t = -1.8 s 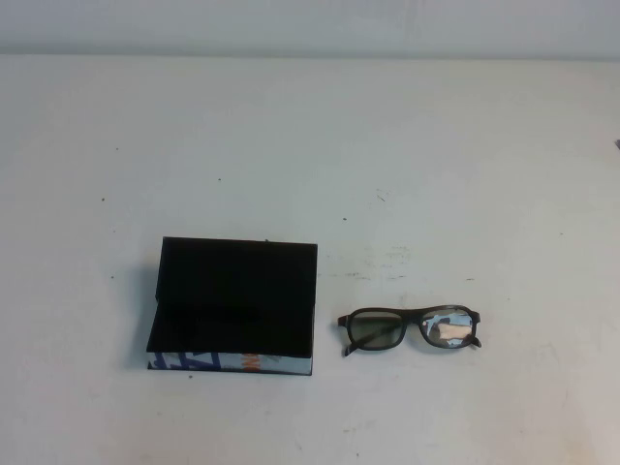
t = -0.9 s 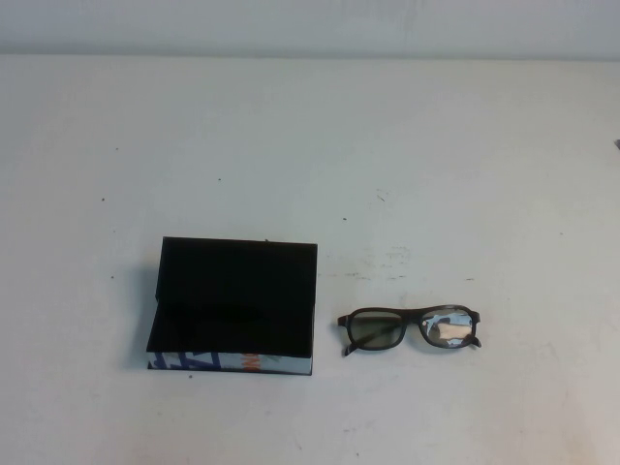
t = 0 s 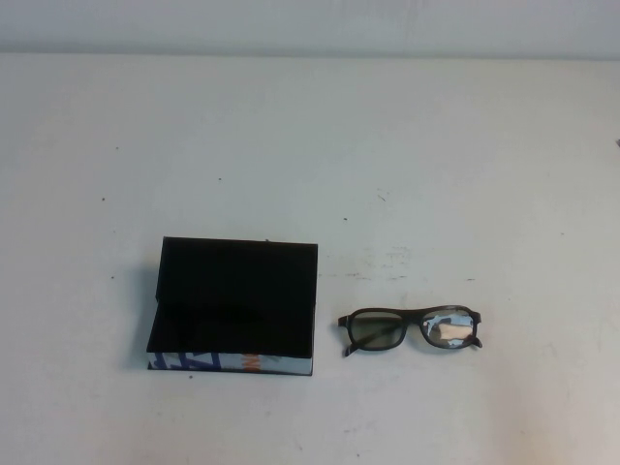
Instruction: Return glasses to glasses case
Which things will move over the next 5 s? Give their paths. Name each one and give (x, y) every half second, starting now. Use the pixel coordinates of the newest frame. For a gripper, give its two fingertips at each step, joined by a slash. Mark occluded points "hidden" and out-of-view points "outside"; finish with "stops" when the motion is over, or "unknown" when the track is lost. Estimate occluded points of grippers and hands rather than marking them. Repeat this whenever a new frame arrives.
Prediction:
dark-framed glasses: (410, 329) (410, 329) (410, 329) (410, 329) (410, 329) (409, 325) (408, 321) (413, 329) (408, 324) (279, 330) (245, 336)
robot's right gripper: outside outside (522, 355)/(522, 355) (428, 334)/(427, 319) (423, 331)/(418, 301) (414, 337)/(409, 303) (410, 336)/(405, 304) (413, 342)/(410, 324) (417, 335)/(416, 329) (257, 320)/(257, 314) (234, 329)/(234, 323)

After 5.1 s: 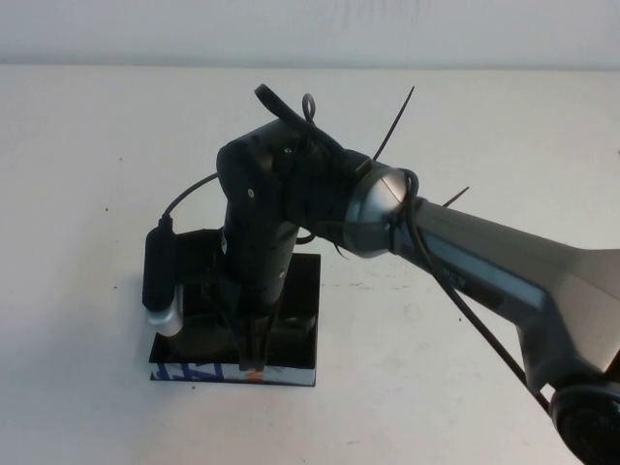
robot's left gripper: outside outside outside outside outside outside outside (177, 388)/(177, 388) (227, 385)/(227, 385) (237, 381)/(237, 381) (236, 380)/(236, 380)
robot's right gripper: (235, 331)/(235, 325) (241, 335)/(242, 330) (242, 343)/(243, 332) (226, 305)/(232, 277) (273, 257)/(273, 256) (272, 250)/(272, 250) (282, 223)/(283, 223) (296, 222)/(296, 222) (287, 209)/(287, 209) (271, 220)/(271, 220) (267, 234)/(267, 234)

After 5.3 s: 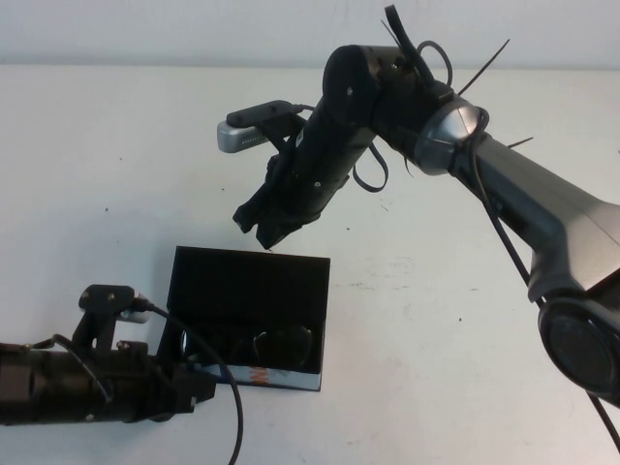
black glasses case: (244, 318) (243, 319) (238, 317) (235, 327) (233, 337) stops
robot's left gripper: (234, 380)/(234, 380) (234, 380)/(234, 380) (233, 380)/(233, 380) (233, 381)/(233, 381) (227, 387)/(227, 387) (186, 312)/(186, 312) outside outside stops
robot's right gripper: (264, 231)/(265, 231) (265, 243)/(265, 243) (239, 241)/(239, 241) (259, 334)/(259, 334) (267, 350)/(267, 350) (303, 264)/(303, 264) (539, 381)/(539, 381) outside (598, 462)/(598, 462) outside outside

